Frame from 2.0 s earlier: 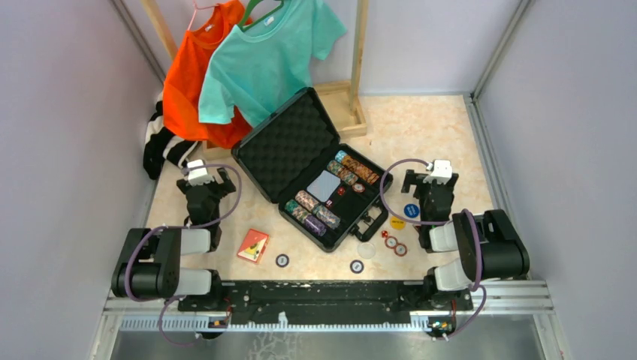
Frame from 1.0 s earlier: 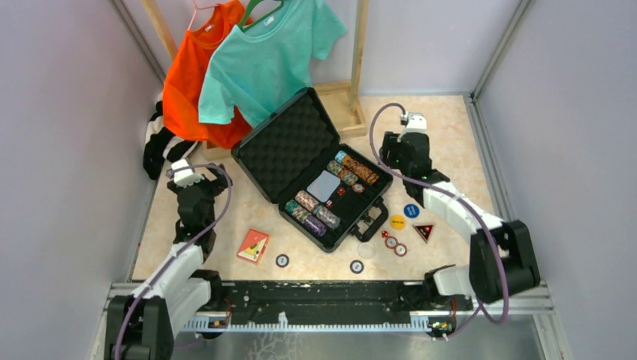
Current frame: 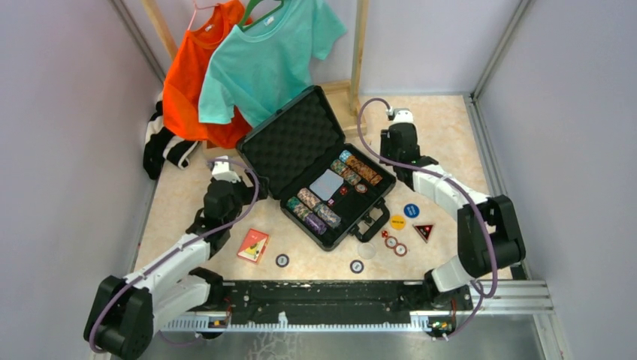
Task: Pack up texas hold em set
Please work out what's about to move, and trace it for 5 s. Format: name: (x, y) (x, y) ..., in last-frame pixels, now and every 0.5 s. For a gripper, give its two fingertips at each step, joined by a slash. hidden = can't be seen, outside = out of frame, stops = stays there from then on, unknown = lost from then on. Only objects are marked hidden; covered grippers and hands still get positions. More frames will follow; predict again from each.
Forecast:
robot's left gripper: (245, 182)/(266, 177) (248, 183)/(270, 178) (248, 184)/(271, 179) (247, 179)/(271, 174) (246, 179)/(270, 174) (245, 178)/(268, 173) (244, 164)/(267, 158) (244, 149)/(266, 143) (229, 152)/(252, 144) (227, 173)/(252, 165) (226, 182)/(251, 175)
robot's right gripper: (382, 152)/(390, 152) (376, 162)/(383, 161) (375, 165)/(382, 164) (376, 164)/(381, 164) (377, 164)/(381, 164) (377, 165)/(380, 164) (377, 171)/(379, 171) (372, 175)/(373, 175) (366, 154)/(381, 152) (327, 219)/(327, 219) (310, 230)/(310, 230)

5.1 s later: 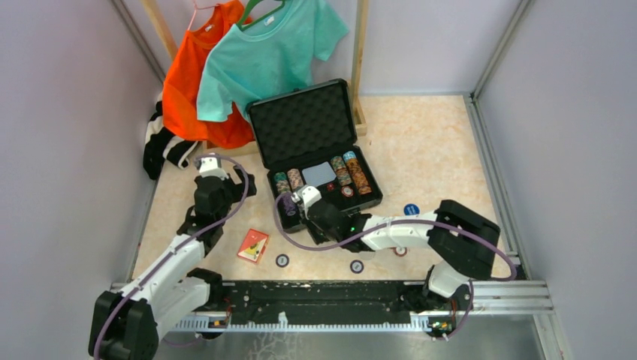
robot's left gripper: (227, 182)/(251, 175) (229, 189)/(254, 182) (227, 192)/(252, 184) (237, 200)/(260, 194) (258, 207)/(281, 204) (233, 210)/(256, 197) (213, 213)/(229, 193) (215, 209)/(229, 189) (217, 209)/(230, 189) (219, 209)/(232, 190) (217, 204)/(230, 185)
robot's right gripper: (308, 229)/(308, 228) (301, 232)/(301, 232) (290, 226)/(290, 226) (297, 206)/(304, 200) (315, 195)/(337, 183) (267, 237)/(282, 214) (254, 256)/(264, 228) (247, 256)/(257, 228) (248, 260)/(258, 233) (248, 262)/(258, 235) (248, 246)/(248, 246)

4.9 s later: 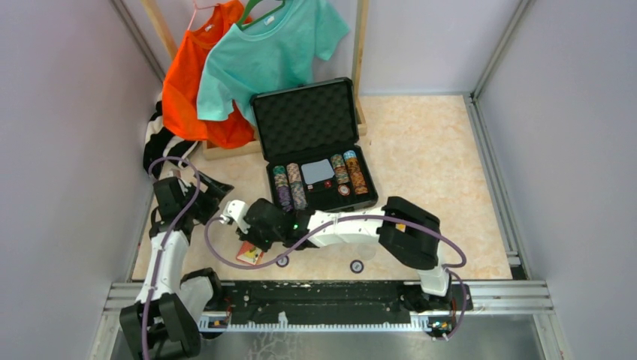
red playing card box: (252, 249) hidden (256, 246) (253, 240) (248, 234) (252, 234) (257, 231) (261, 228) (265, 218) (276, 205) (280, 207)
robot's left gripper: (218, 206)/(231, 187) (207, 200)/(219, 180) (209, 200)/(221, 180) (210, 199)/(221, 179) (208, 199)/(220, 179) (207, 200)/(219, 181) (206, 200)/(219, 181) (207, 200)/(220, 181) (225, 191)/(234, 178) (245, 189)/(250, 182) (274, 193)/(277, 189)
robot's right gripper: (249, 243)/(249, 242) (245, 278)/(245, 277) (255, 258)/(255, 258) (257, 258)/(265, 243) (232, 244)/(250, 220) (240, 242)/(260, 222) (244, 237)/(259, 223) (250, 232)/(265, 218) (252, 221)/(266, 206) (264, 205)/(277, 188) (274, 213)/(285, 193)

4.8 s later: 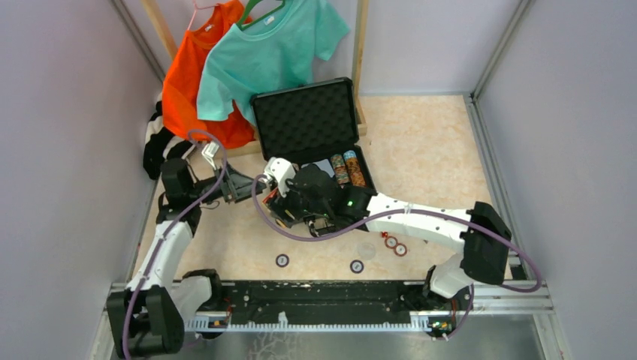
red playing card box: (279, 207) (281, 207) (284, 207) (286, 207) (286, 199) (290, 194) (290, 191) (288, 188) stops
robot's left gripper: (262, 190)/(265, 185) (282, 195)/(286, 192) (285, 202)/(288, 201) (287, 202)/(288, 202) (287, 193)/(288, 193) (285, 190)/(286, 189) (284, 181)/(284, 181) (281, 179)/(281, 178) stops
robot's right gripper: (272, 211)/(283, 193) (276, 215)/(287, 196) (278, 215)/(289, 195) (280, 215)/(290, 196) (294, 210)/(310, 186) (299, 188)/(320, 174) (311, 187)/(320, 179) (305, 189)/(310, 181) (297, 196)/(302, 190) (295, 190)/(295, 190) (295, 191)/(296, 191)

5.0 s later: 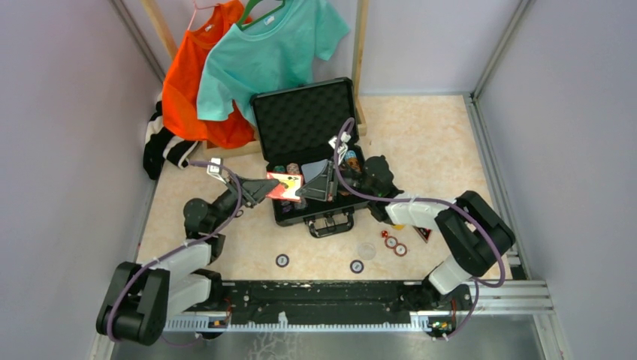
red playing card box: (285, 186) (305, 165) (323, 172) (331, 187) (327, 189) (325, 193) (325, 195) stops
robot's left gripper: (278, 181)/(278, 179) (269, 176)/(274, 175) (265, 170)/(276, 169) (266, 177)/(277, 176) stops
robot's right gripper: (296, 191)/(296, 190) (321, 170)/(322, 169) (333, 179)/(335, 179) (338, 188)/(340, 188) (334, 188)/(336, 188) (334, 191)/(336, 191) (334, 196)/(335, 196) (331, 197)/(332, 197) (327, 196)/(334, 196) (330, 186)/(337, 185) (332, 197)/(340, 195)

